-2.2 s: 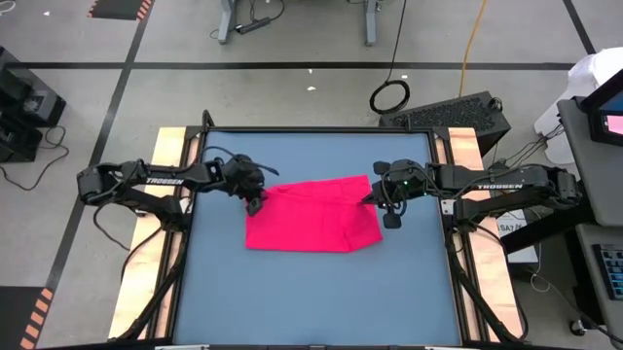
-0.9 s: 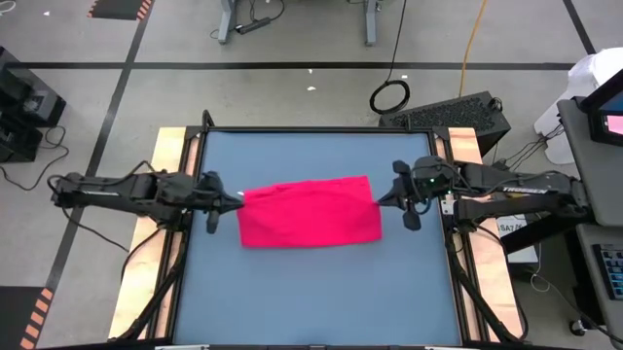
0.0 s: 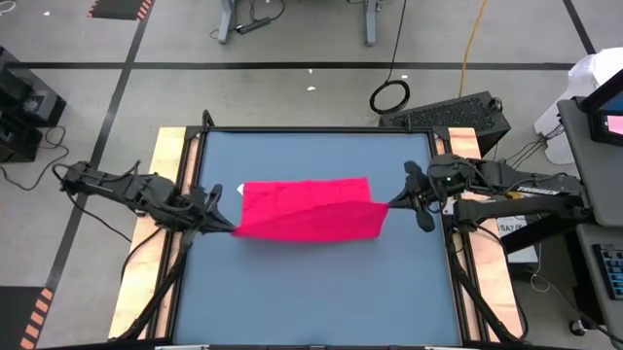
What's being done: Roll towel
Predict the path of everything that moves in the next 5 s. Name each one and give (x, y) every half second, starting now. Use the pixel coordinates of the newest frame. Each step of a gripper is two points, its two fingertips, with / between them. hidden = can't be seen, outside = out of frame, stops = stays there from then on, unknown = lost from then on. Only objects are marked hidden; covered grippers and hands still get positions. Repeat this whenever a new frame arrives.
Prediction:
pink towel: (310, 210) (308, 211) (308, 212) (308, 213) (308, 218) stops
robot's left gripper: (235, 229)/(235, 230) (237, 225)/(237, 225) (247, 210)/(247, 211) (252, 221)/(252, 222) (248, 248)/(248, 248) (246, 255)/(246, 255) (243, 245)/(243, 246) (243, 227)/(243, 228) (244, 216)/(244, 216) (243, 207)/(243, 207) (244, 203)/(244, 203)
robot's right gripper: (388, 206)/(388, 206) (387, 197)/(387, 197) (381, 194)/(381, 194) (378, 196)/(378, 196) (391, 227)/(391, 227) (406, 250)/(406, 250) (388, 226)/(388, 226) (380, 204)/(380, 204) (379, 184)/(379, 184) (373, 186)/(373, 186) (380, 193)/(380, 193)

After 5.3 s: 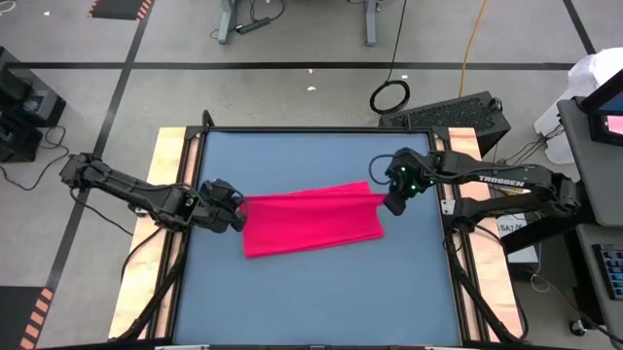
robot's left gripper: (243, 199)/(244, 199) (244, 201)/(245, 202) (254, 212)/(255, 212) (247, 204)/(248, 204) (247, 205)/(247, 205) (247, 203)/(247, 203) (261, 219)/(261, 220) (257, 239)/(257, 240) (253, 240)/(253, 240) (251, 225)/(251, 225) (254, 220)/(255, 220)
robot's right gripper: (388, 197)/(388, 197) (380, 189)/(380, 189) (392, 202)/(392, 202) (386, 191)/(386, 191) (383, 190)/(383, 190) (377, 188)/(377, 188) (397, 200)/(397, 200) (406, 213)/(406, 213) (405, 216)/(405, 216) (394, 199)/(394, 199) (393, 192)/(393, 192)

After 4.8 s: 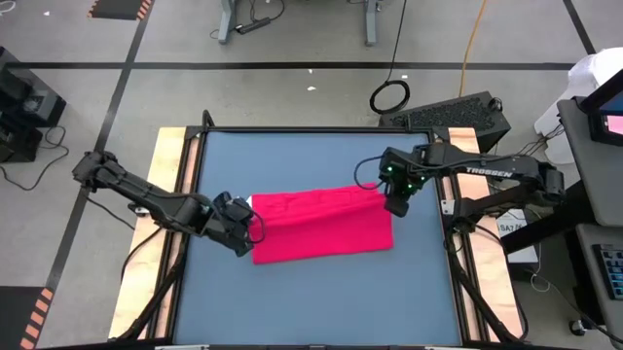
robot's left gripper: (253, 222)/(253, 222) (254, 211)/(254, 211) (257, 205)/(257, 205) (261, 198)/(262, 199) (261, 196)/(261, 196) (262, 193)/(263, 195) (261, 188)/(264, 193) (258, 167)/(262, 170) (259, 192)/(263, 194) (266, 206)/(270, 207) (270, 215)/(273, 216)
robot's right gripper: (393, 196)/(393, 196) (388, 187)/(388, 187) (382, 185)/(382, 185) (378, 183)/(378, 183) (384, 187)/(384, 185) (387, 189)/(389, 187) (396, 177)/(399, 175) (398, 179)/(401, 177) (391, 181)/(393, 179) (389, 172)/(392, 170) (388, 164)/(391, 163)

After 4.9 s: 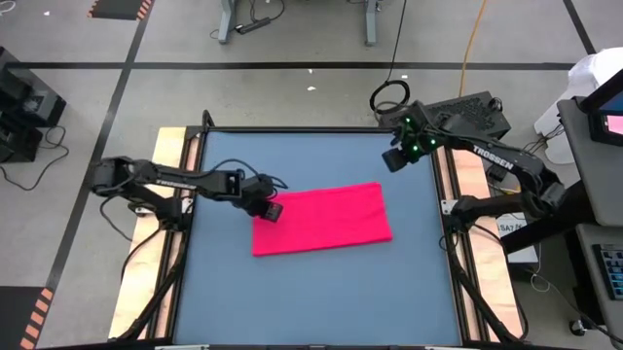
pink towel: (320, 219) (321, 219) (315, 219) (312, 219) (308, 220) (308, 220) (308, 220) (308, 220) (310, 216) (314, 211) (315, 211)
robot's left gripper: (270, 213)/(274, 215) (268, 213)/(272, 215) (262, 215)/(265, 217) (264, 203)/(268, 204) (243, 197)/(251, 200) (239, 194)/(248, 200) (236, 198)/(244, 205) (243, 202)/(246, 205) (253, 191)/(253, 192) (270, 175)/(270, 176) (271, 181)/(271, 181)
robot's right gripper: (388, 164)/(391, 163) (387, 166)/(389, 165) (381, 176)/(383, 176) (372, 173)/(375, 172) (368, 179)/(371, 178) (367, 187)/(370, 186) (367, 188)/(370, 187) (367, 188)/(370, 186) (360, 187)/(362, 186) (322, 180)/(323, 177) (293, 188)/(294, 178)

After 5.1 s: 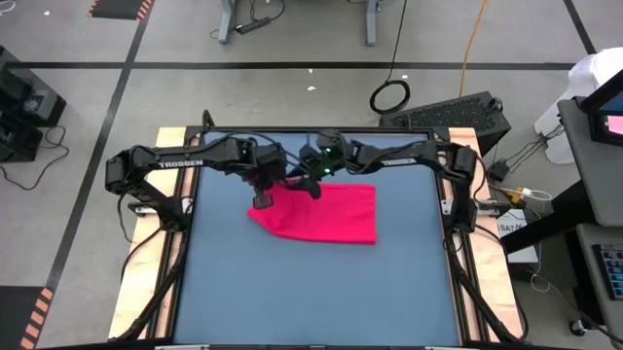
pink towel: (315, 211) (315, 211) (315, 211) (317, 211) (317, 211) (318, 211) (319, 210) (313, 200) (301, 183) (307, 182) (324, 192)
robot's left gripper: (271, 183)/(272, 184) (272, 185)/(272, 186) (275, 184)/(275, 185) (252, 186)/(257, 193) (251, 202)/(257, 209) (253, 206)/(258, 212) (261, 212)/(261, 212) (274, 185)/(274, 186) (270, 138)/(270, 138) (265, 197)/(265, 197) (293, 182)/(293, 182)
robot's right gripper: (287, 186)/(287, 176) (283, 190)/(281, 181) (280, 189)/(280, 186) (282, 188)/(282, 188) (283, 188)/(283, 188) (283, 188)/(283, 188) (283, 188)/(283, 188) (299, 163)/(299, 163) (321, 146)/(321, 146) (348, 178)/(348, 178) (348, 185)/(348, 185)

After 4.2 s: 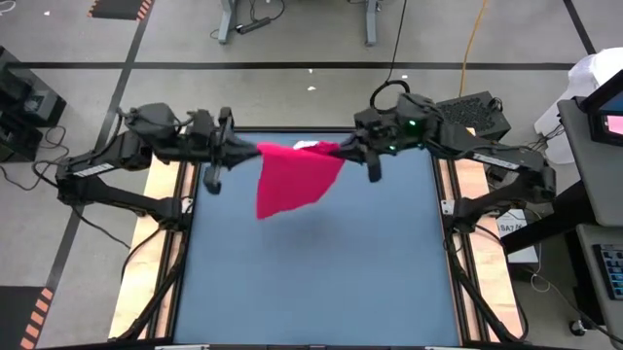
pink towel: (297, 176) (314, 186) (331, 196) (344, 204) (338, 206) (333, 207) (330, 206) (332, 196) (334, 190) stops
robot's left gripper: (264, 149)/(264, 149) (276, 205)/(276, 205) (292, 172)/(292, 172) (298, 158)/(298, 158) (274, 188)/(274, 188) (279, 170)/(279, 170) (296, 152)/(296, 152) (299, 140)/(299, 140) (295, 132)/(297, 135) (298, 146)/(306, 152) (310, 192)/(315, 198)
robot's right gripper: (330, 152)/(330, 152) (352, 193)/(352, 193) (350, 177)/(350, 177) (342, 166)/(342, 166) (357, 204)/(357, 204) (324, 177)/(324, 177) (324, 166)/(324, 166) (329, 148)/(329, 148) (336, 136)/(336, 136) (337, 135)/(337, 135) (340, 140)/(341, 140)

